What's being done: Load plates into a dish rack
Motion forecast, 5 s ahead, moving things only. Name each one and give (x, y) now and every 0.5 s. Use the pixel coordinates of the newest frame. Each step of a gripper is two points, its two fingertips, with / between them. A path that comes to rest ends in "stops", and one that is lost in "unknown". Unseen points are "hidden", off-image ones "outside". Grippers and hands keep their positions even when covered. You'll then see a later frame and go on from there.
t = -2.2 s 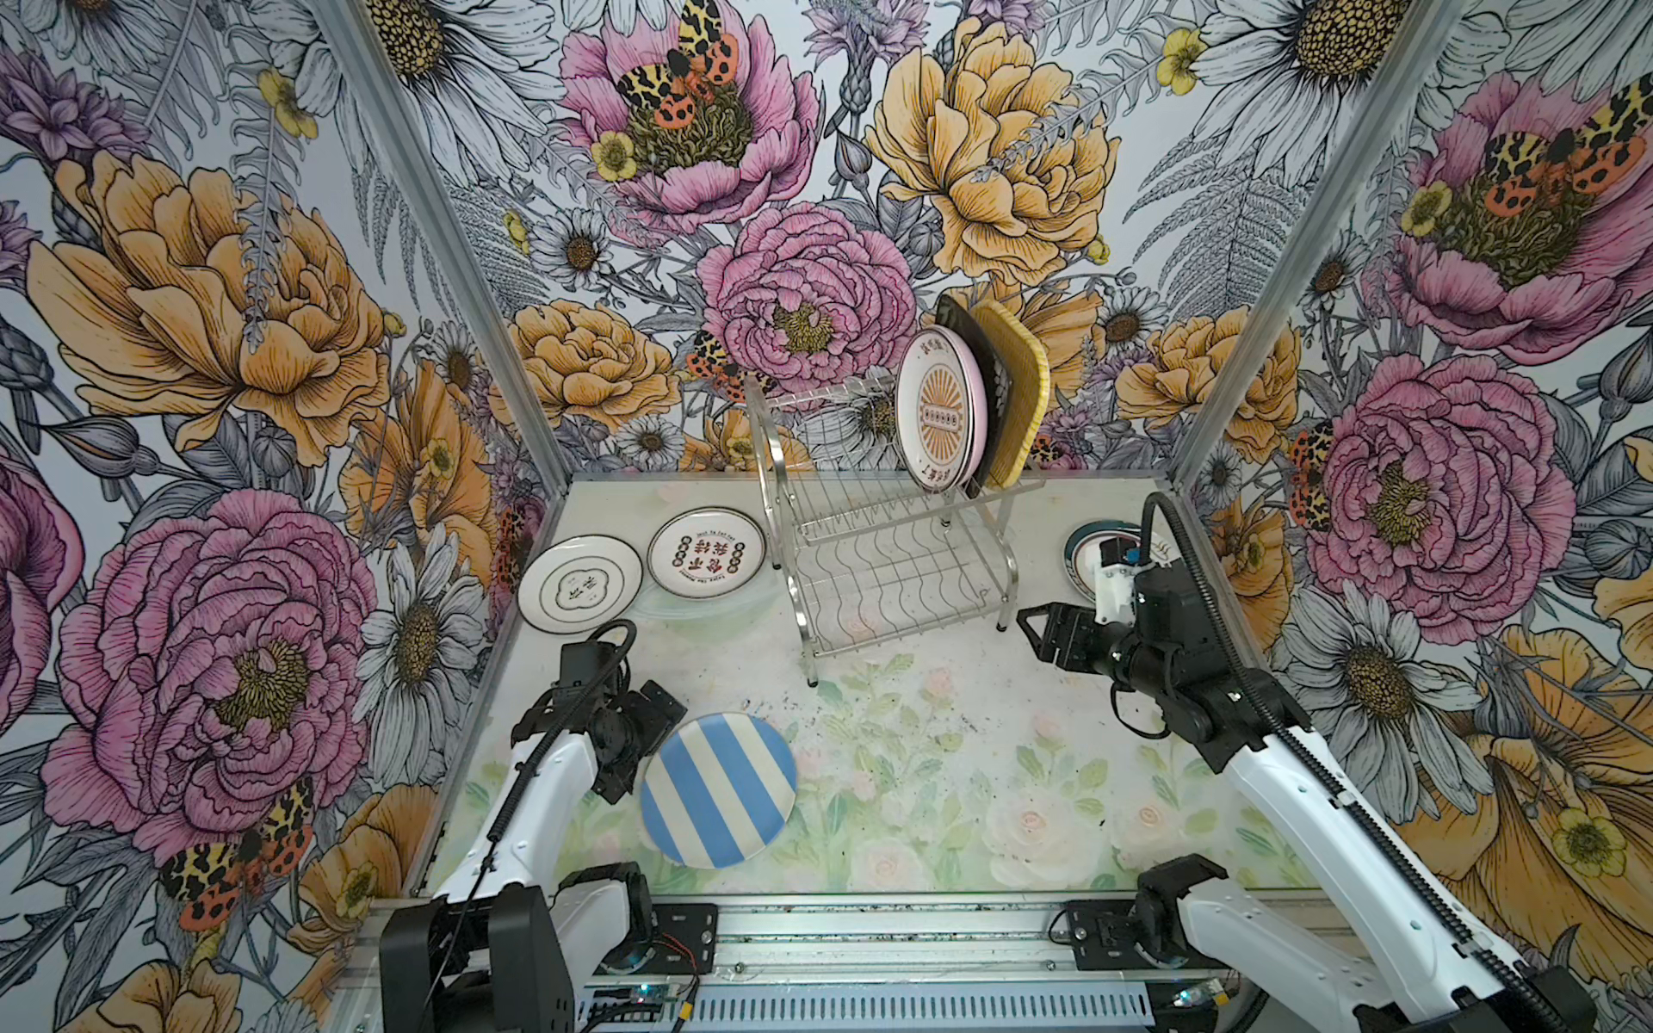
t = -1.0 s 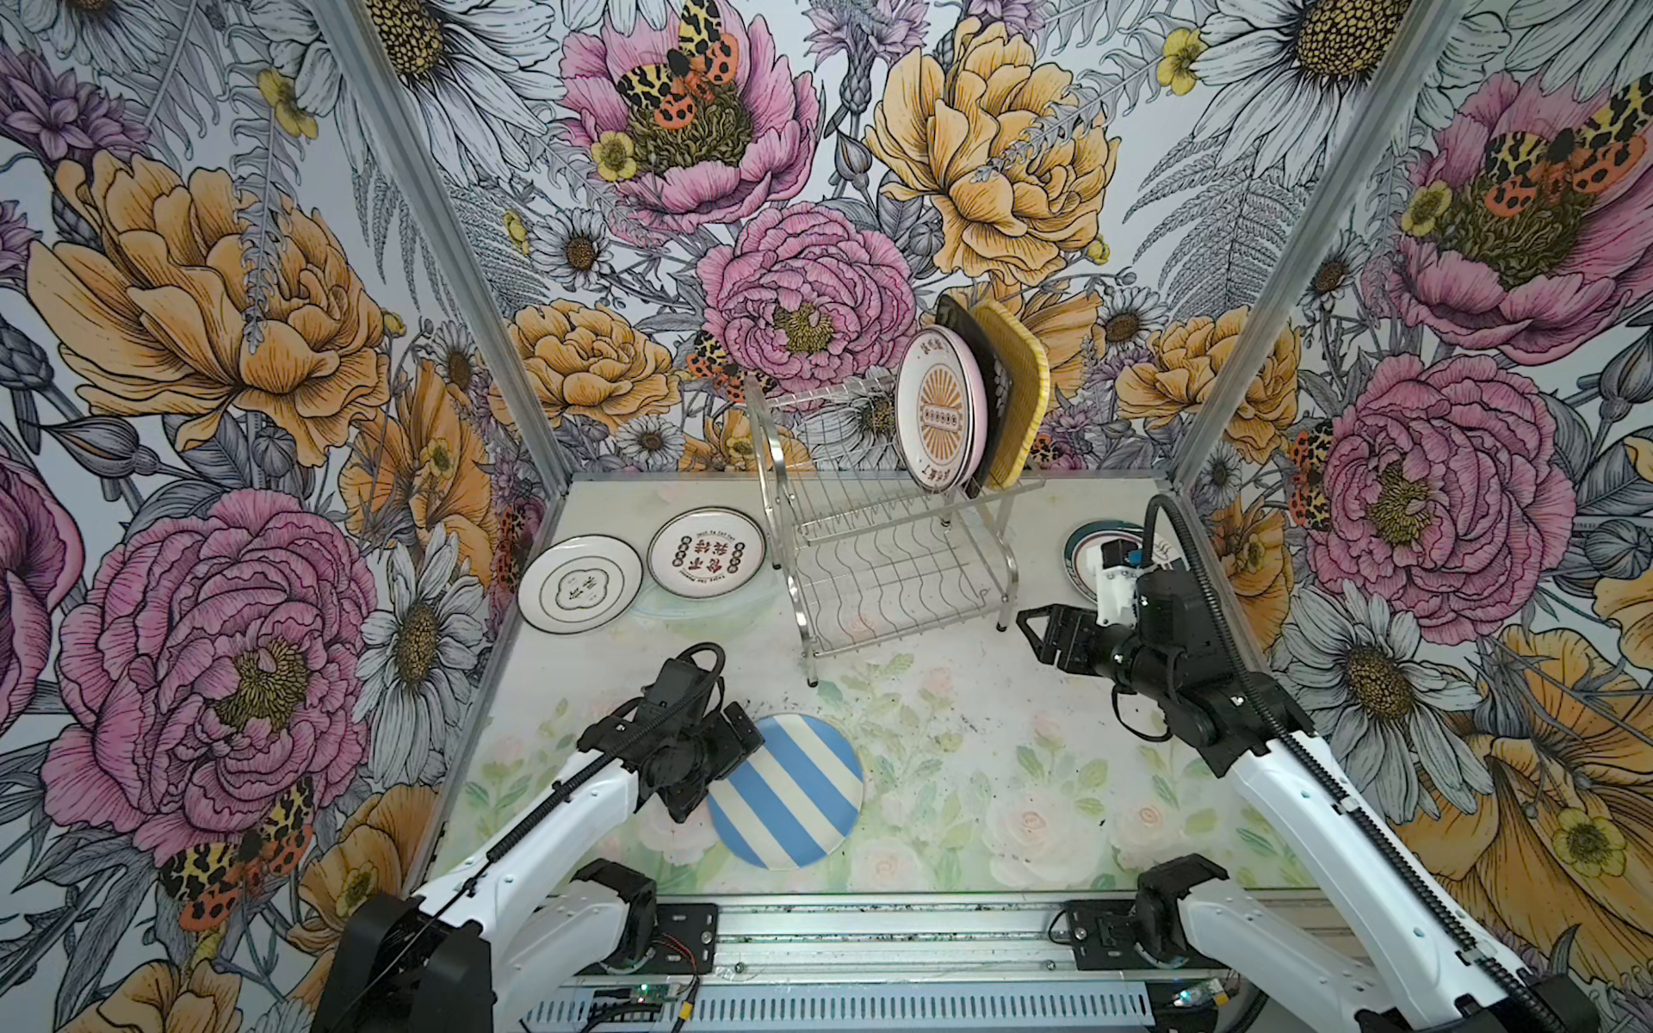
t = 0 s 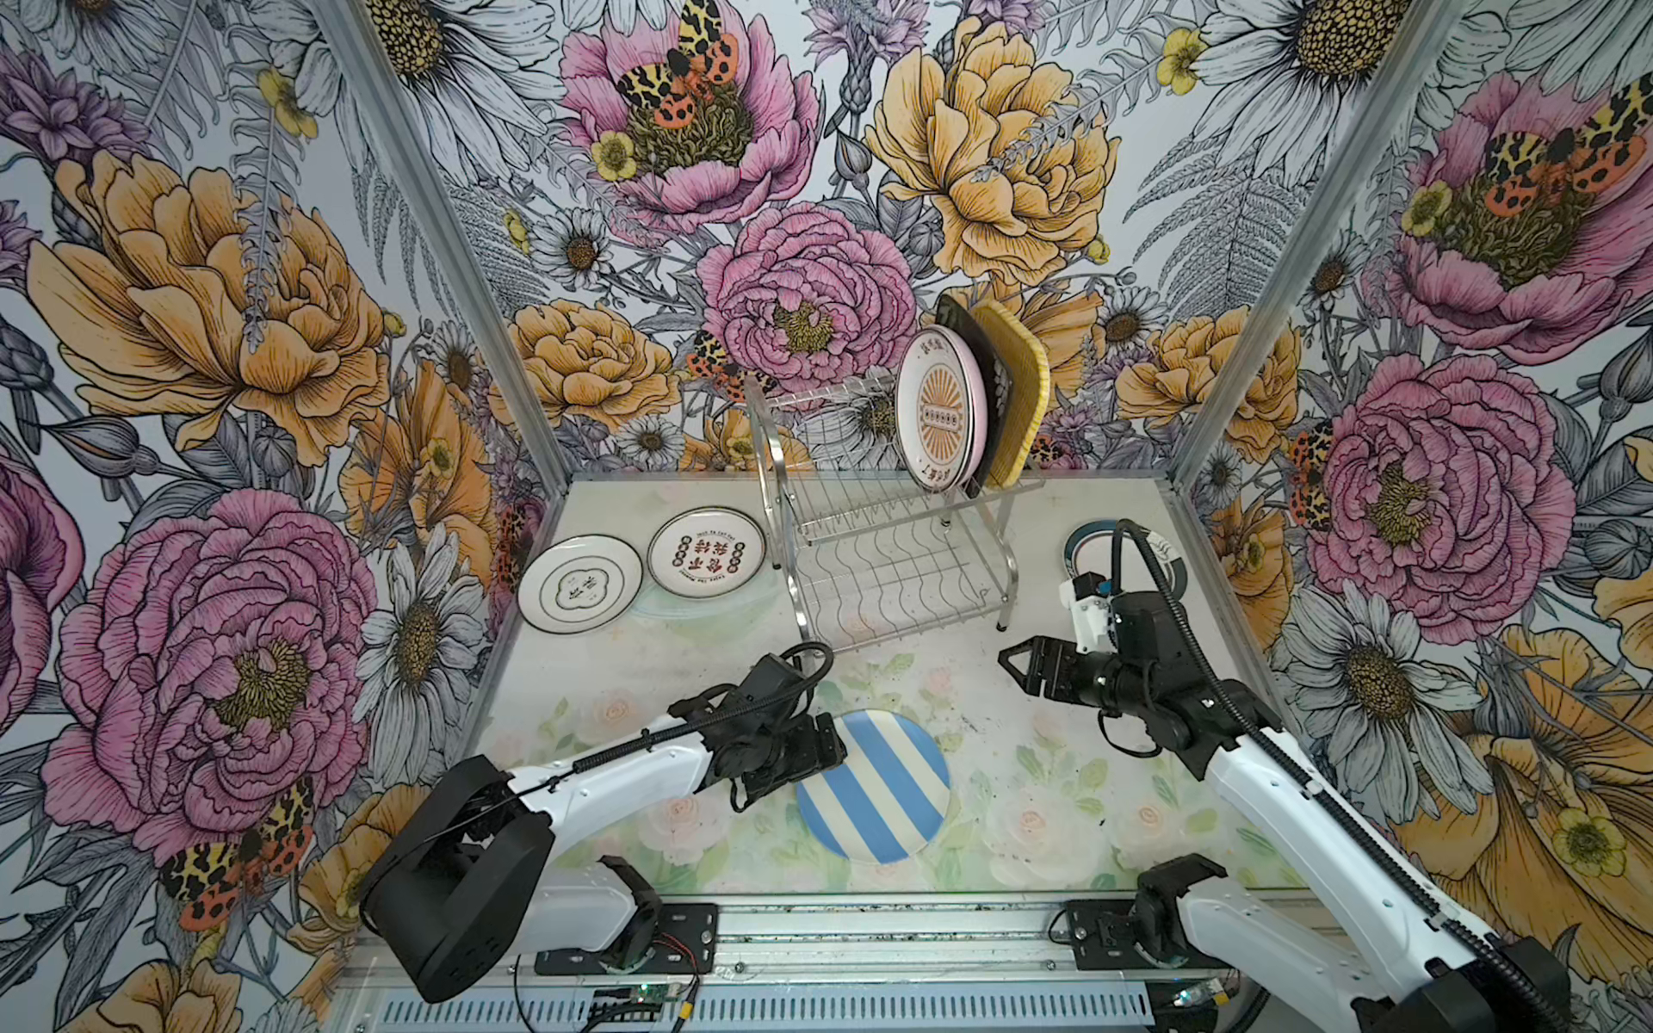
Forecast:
blue and white striped plate: (870, 785) (874, 785) (881, 787) (885, 784) (894, 782) (883, 775) (925, 744) (961, 677) (971, 547) (939, 431) (899, 390)
robot's left gripper: (789, 776)/(844, 753) (796, 784)/(832, 773) (811, 785)/(839, 777) (816, 786)/(841, 780) (821, 786)/(844, 780) (806, 783)/(846, 772) (763, 769)/(813, 750) (758, 751)/(812, 731) (753, 745)/(810, 725) (740, 724)/(796, 701) (730, 720)/(785, 695)
robot's right gripper: (1000, 657)/(1038, 664) (974, 727)/(1007, 733) (948, 759)/(977, 763) (926, 762)/(951, 767) (916, 772)/(932, 775) (913, 756)/(915, 756) (953, 730)/(956, 730) (990, 664)/(994, 664) (1006, 541)/(1011, 540) (968, 421)/(974, 420) (923, 385)/(928, 383)

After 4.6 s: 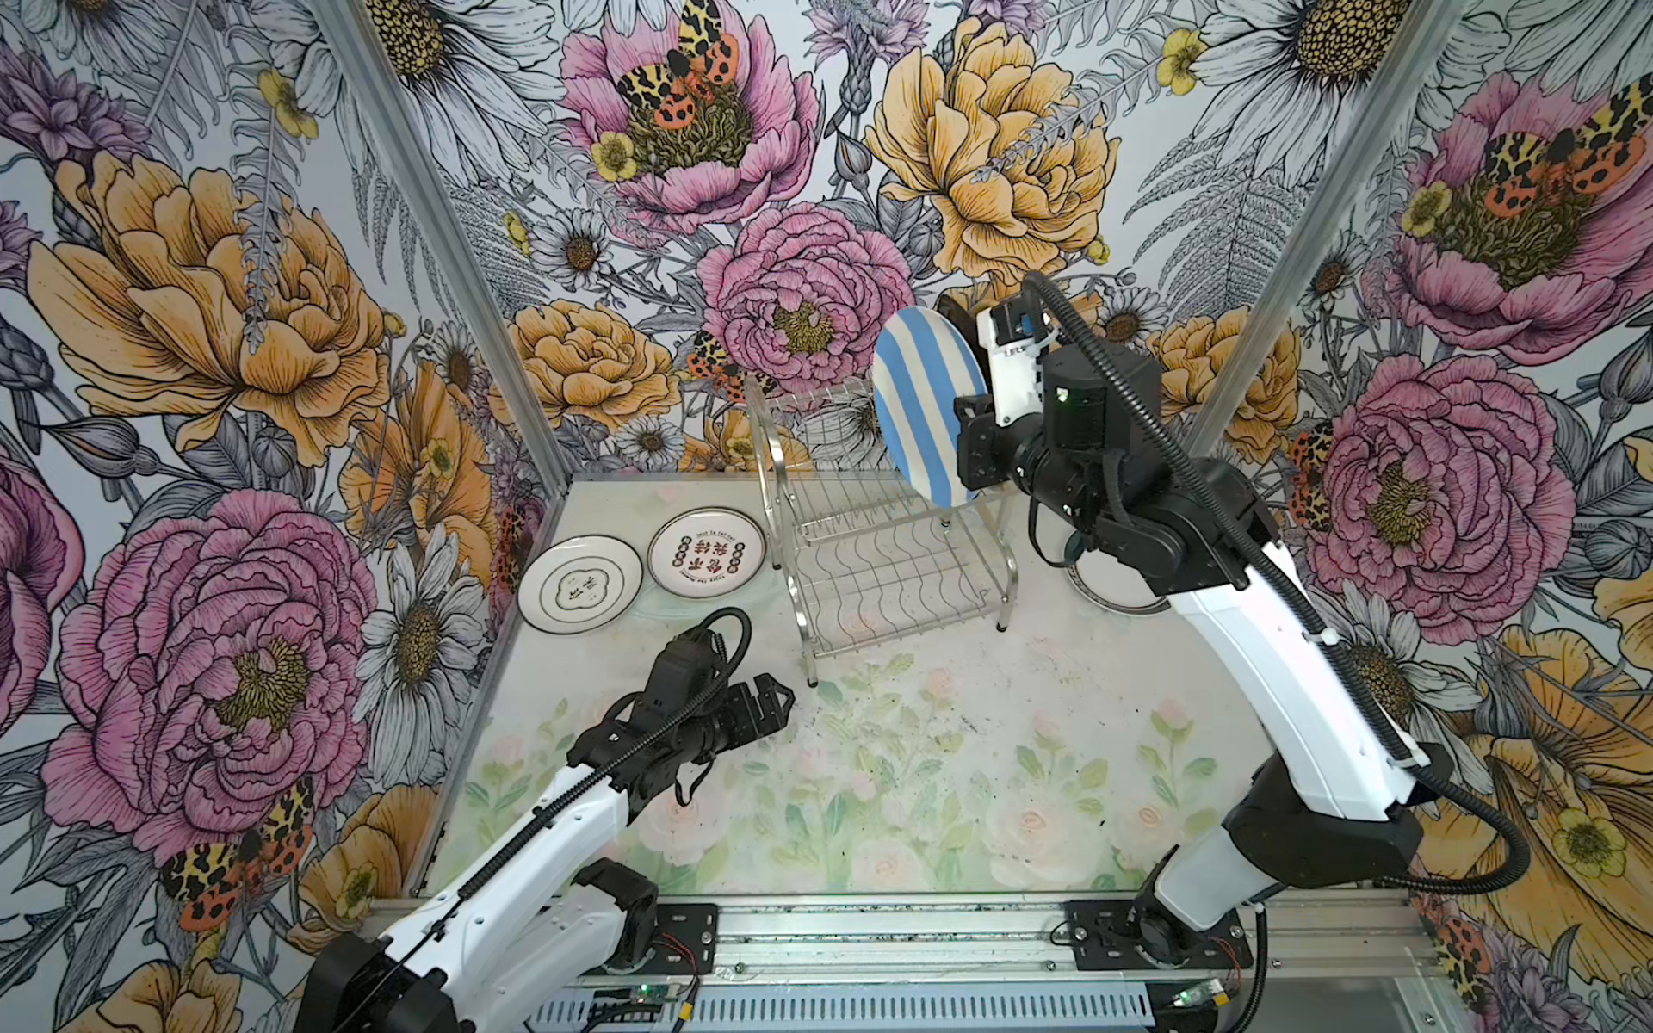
blue and white striped plate: (932, 408) (901, 392) (912, 400) (904, 413) (915, 413) stops
robot's right gripper: (960, 403)/(966, 401) (918, 391)/(923, 390) (927, 388)/(932, 386) (927, 406)/(932, 404) (922, 401)/(943, 395) (934, 398)/(974, 388) (969, 478)/(1020, 468) (1032, 556)/(1085, 556) (1089, 549)/(1138, 563) (1095, 510)/(1140, 529) (1105, 495)/(1146, 518)

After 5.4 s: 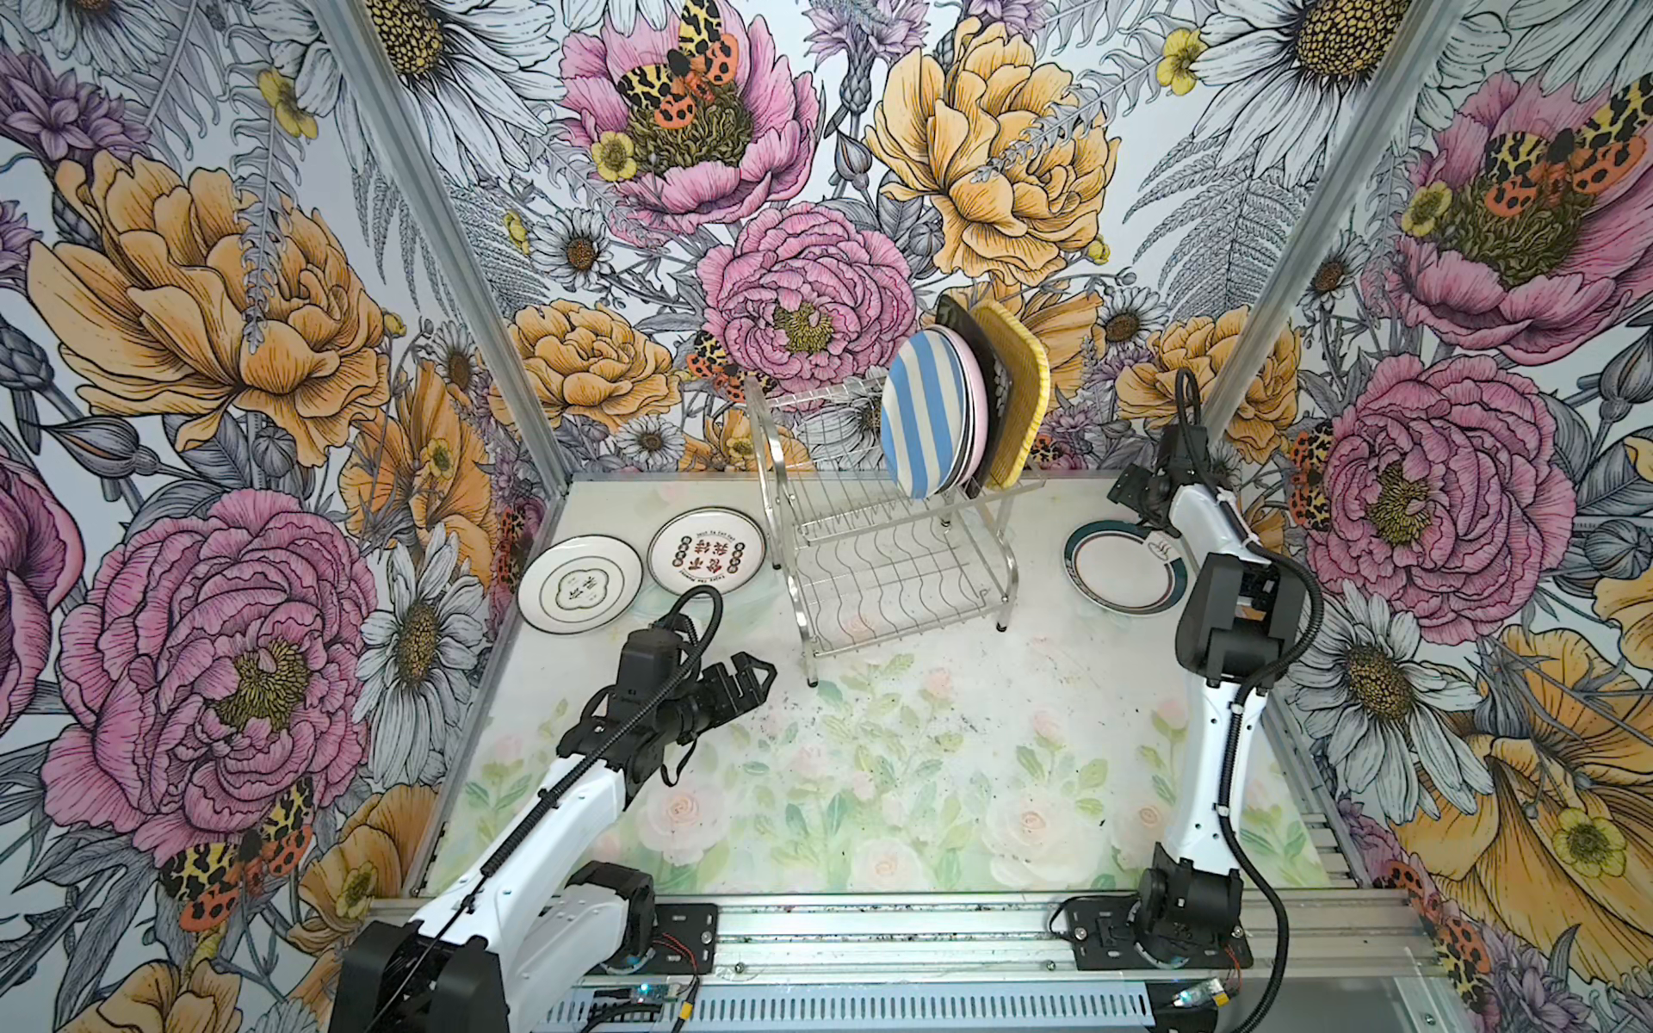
white plate with teal rim: (1126, 566) (1126, 566) (1111, 574) (1094, 591) (1080, 626) (1068, 675) (1054, 718) (1053, 718) (1038, 724) (984, 741) (942, 762)
robot's left gripper: (724, 697)/(773, 671) (723, 697)/(771, 670) (722, 695)/(769, 668) (724, 695)/(771, 668) (724, 694)/(771, 667) (726, 690)/(773, 664) (729, 688)/(775, 663) (751, 697)/(799, 678) (765, 703)/(813, 686) (775, 711)/(823, 697) (793, 728)/(842, 716)
robot's right gripper: (1122, 490)/(1164, 514) (1122, 504)/(1165, 530) (1109, 509)/(1150, 535) (1069, 520)/(1112, 539) (1040, 557)/(1087, 567) (1029, 608)/(1077, 614) (1021, 645)/(1072, 653) (1073, 653)/(1124, 680) (1052, 668)/(1097, 697) (985, 688)/(1030, 704) (946, 715)/(991, 728)

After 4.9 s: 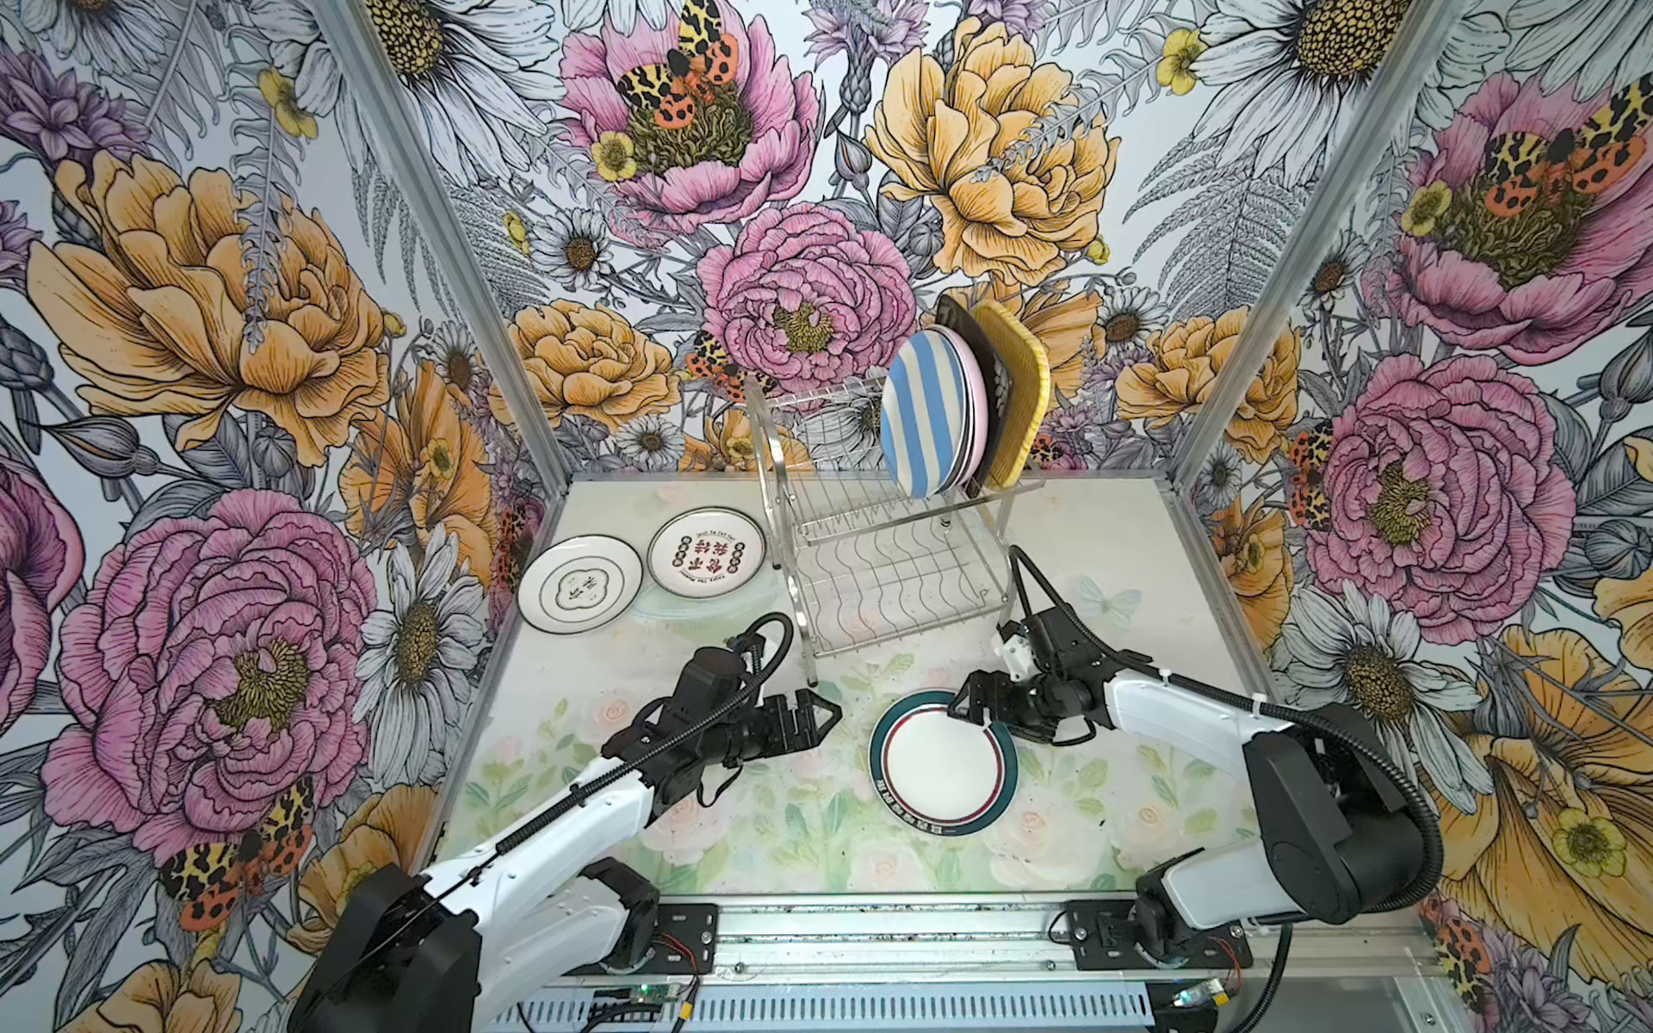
white plate with teal rim: (943, 762) (939, 764) (929, 763) (914, 762) (912, 757) (899, 728) (889, 718) (881, 710) (878, 705) (878, 705) (894, 688)
robot's left gripper: (791, 725)/(840, 714) (796, 732)/(844, 719) (795, 739)/(843, 726) (795, 738)/(843, 725) (803, 737)/(848, 726) (817, 732)/(850, 722) (837, 716)/(852, 711) (840, 701)/(842, 700) (838, 694)/(840, 693) (843, 688)/(844, 687) (807, 683)/(828, 672)
robot's right gripper: (949, 712)/(995, 726) (967, 742)/(1002, 754) (976, 760)/(991, 764) (972, 760)/(977, 761) (970, 747)/(973, 748) (961, 720)/(963, 721) (948, 708)/(951, 709) (943, 706)/(949, 707) (917, 698)/(930, 699) (910, 695)/(912, 696) (921, 685)/(925, 686)

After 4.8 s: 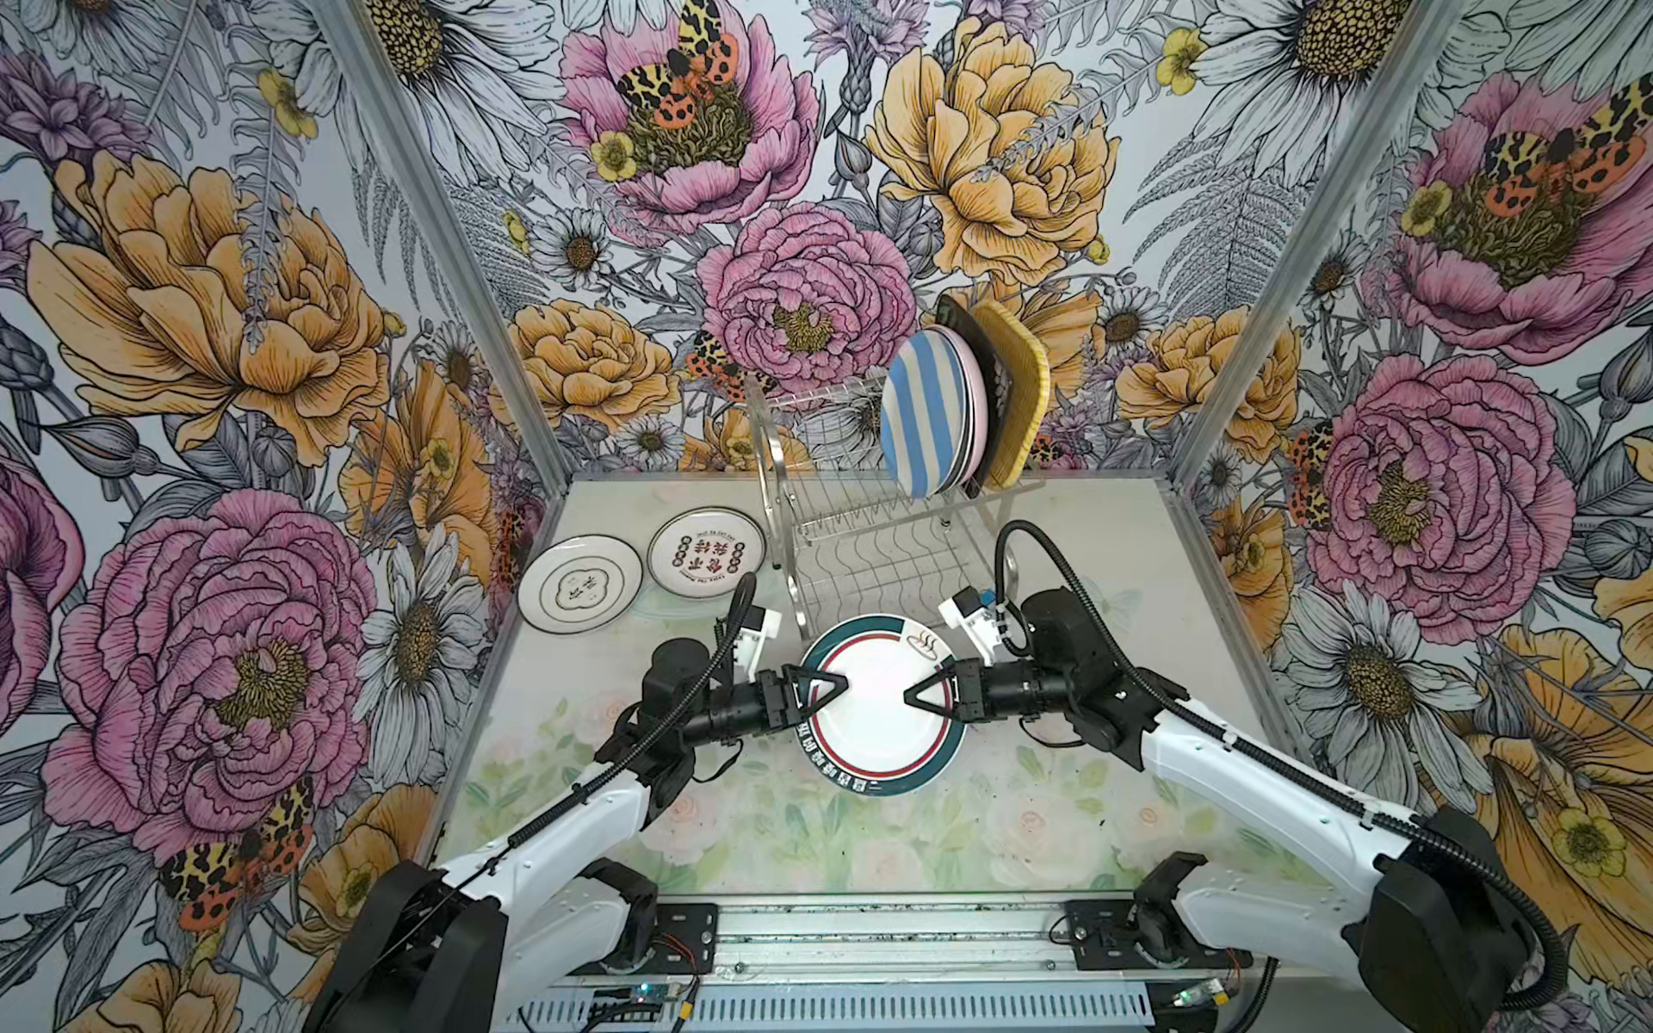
white plate with teal rim: (878, 705) (923, 638) (946, 513) (918, 408) (883, 382) (878, 395) (881, 403) (885, 412) (894, 415) stops
robot's left gripper: (829, 691)/(846, 683) (774, 683)/(804, 666) (755, 678)/(792, 659) (750, 678)/(790, 658) (745, 681)/(786, 660) (744, 682)/(786, 661) (743, 682)/(785, 661) (743, 681)/(784, 660) (741, 681)/(782, 660) (740, 683)/(781, 661) (717, 673)/(760, 646)
robot's right gripper: (907, 695)/(910, 696) (953, 640)/(958, 639) (993, 514)/(1001, 513) (944, 391)/(954, 389) (910, 382)/(919, 380) (906, 391)/(915, 389) (908, 397)/(916, 395) (903, 410)/(913, 408) (900, 412)/(927, 407) (899, 406)/(941, 398) (899, 437)/(961, 424)

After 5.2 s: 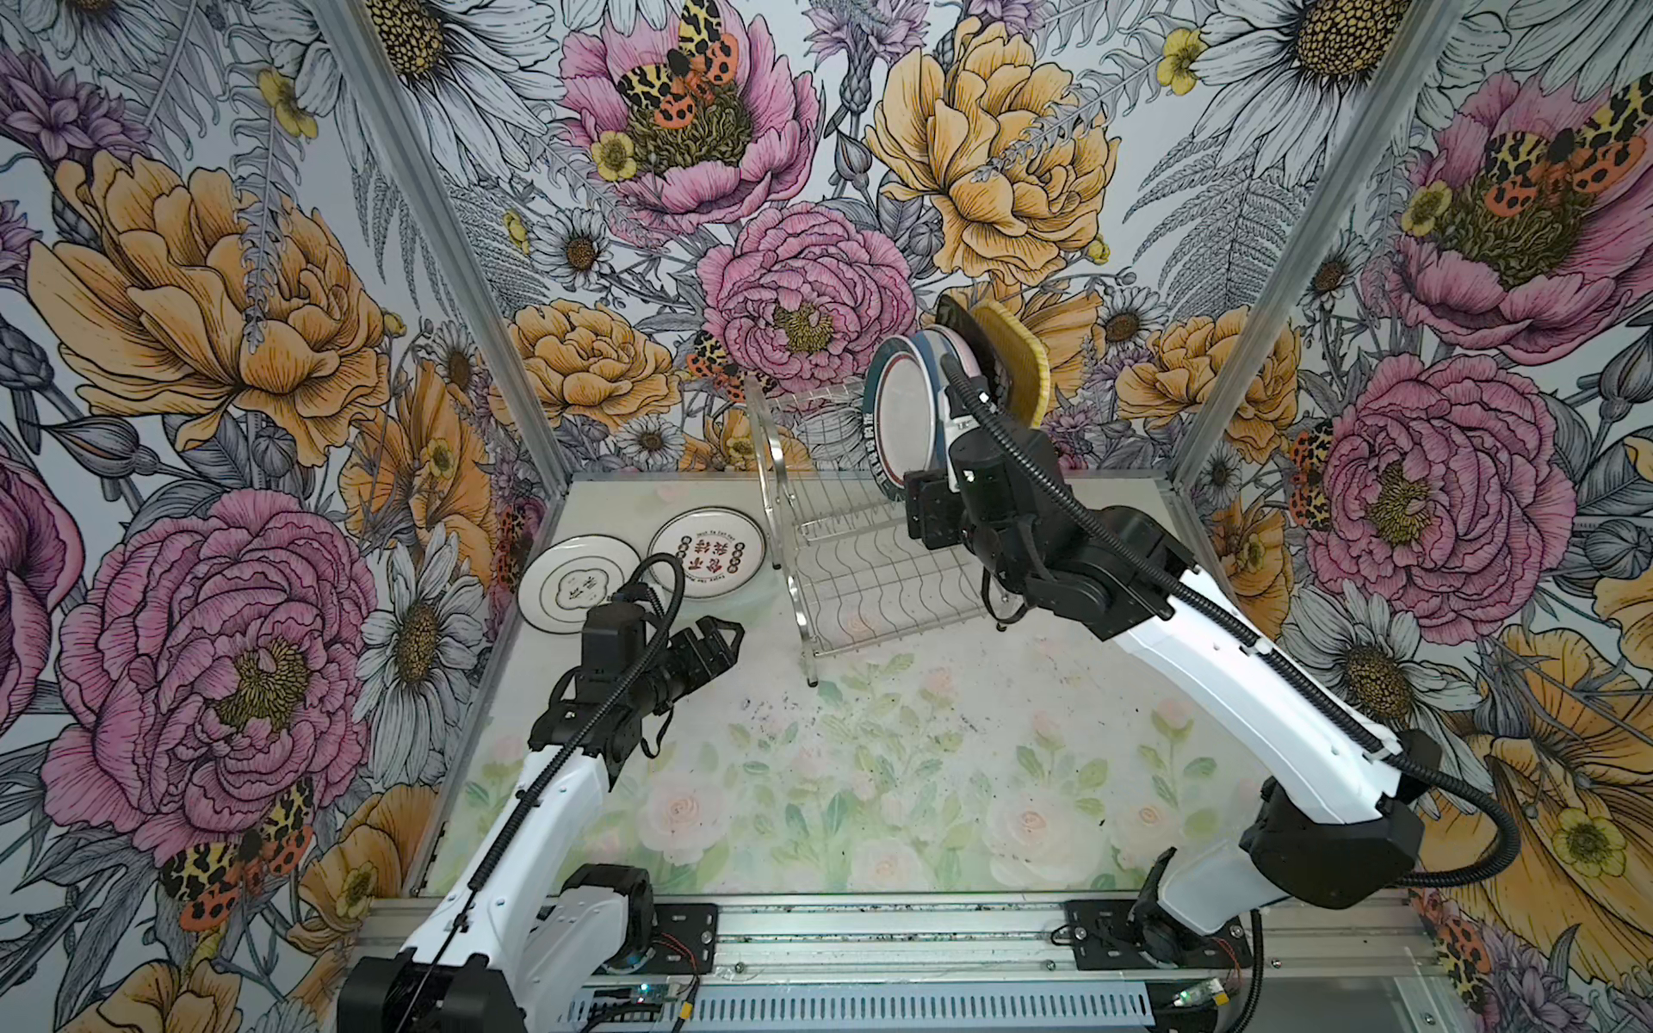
white plate with red characters: (705, 550) (705, 550) (705, 550) (705, 550) (705, 550) (708, 555) (711, 567) (716, 587) (721, 602) (721, 606) (727, 646)
robot's left gripper: (697, 659)/(741, 630) (656, 593)/(699, 566) (654, 549)/(689, 529) (657, 511)/(687, 496) (662, 504)/(695, 490) (672, 514)/(705, 500) (689, 520)/(722, 509) (694, 541)/(727, 532) (700, 549)/(732, 540) (730, 547)/(754, 539) (731, 584)/(754, 576)
robot's right gripper: (910, 475)/(974, 462) (947, 588)/(1008, 580) (976, 627)/(1032, 628) (986, 639)/(1041, 644) stops

